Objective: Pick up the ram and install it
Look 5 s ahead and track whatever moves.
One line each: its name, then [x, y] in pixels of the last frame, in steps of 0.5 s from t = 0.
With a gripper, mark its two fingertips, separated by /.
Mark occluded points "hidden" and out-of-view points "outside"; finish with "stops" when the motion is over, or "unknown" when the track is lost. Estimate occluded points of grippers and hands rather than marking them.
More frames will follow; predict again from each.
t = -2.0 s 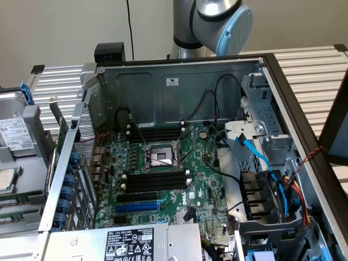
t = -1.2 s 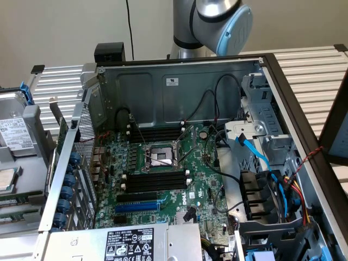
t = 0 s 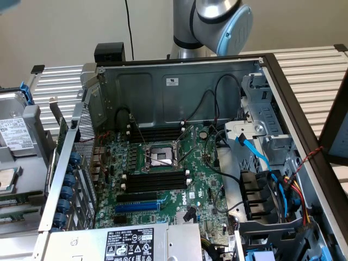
black robot gripper: outside outside [4, 195]/[0, 183] [5, 204]/[2, 192] [4, 215]/[8, 202] [5, 219]/[9, 207] [6, 219]/[10, 207] [7, 220]/[10, 208] stops

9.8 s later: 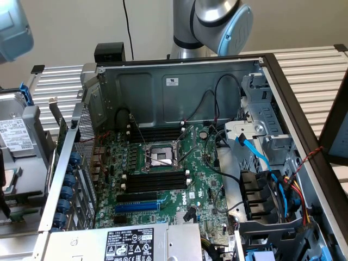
green RAM stick: [5, 218] [5, 218] [5, 218] [5, 218] [5, 216] [4, 207] [2, 197] [0, 187] [0, 176] [0, 163] hidden

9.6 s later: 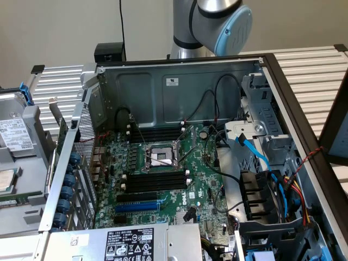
green RAM stick: hidden hidden hidden hidden [0, 97] [0, 96] [0, 96] [9, 96] [23, 95] [38, 95] [53, 94]
black robot gripper: outside outside outside outside outside outside outside [5, 94]/[7, 91] [19, 93]/[21, 90] [34, 92]/[37, 89] [50, 91]/[52, 88]

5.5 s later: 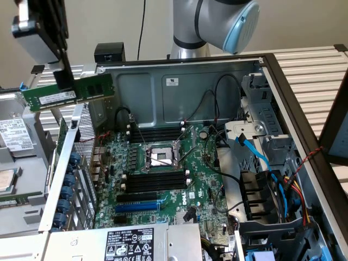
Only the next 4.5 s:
green RAM stick: [69, 93] [84, 92] [99, 91] [115, 90] [128, 90] [136, 89] stops
black robot gripper: [66, 90]/[68, 87] [82, 89]/[84, 86] [98, 88]/[100, 86] [114, 88]/[115, 85] [127, 87]/[129, 84] [135, 86]/[136, 84] stops

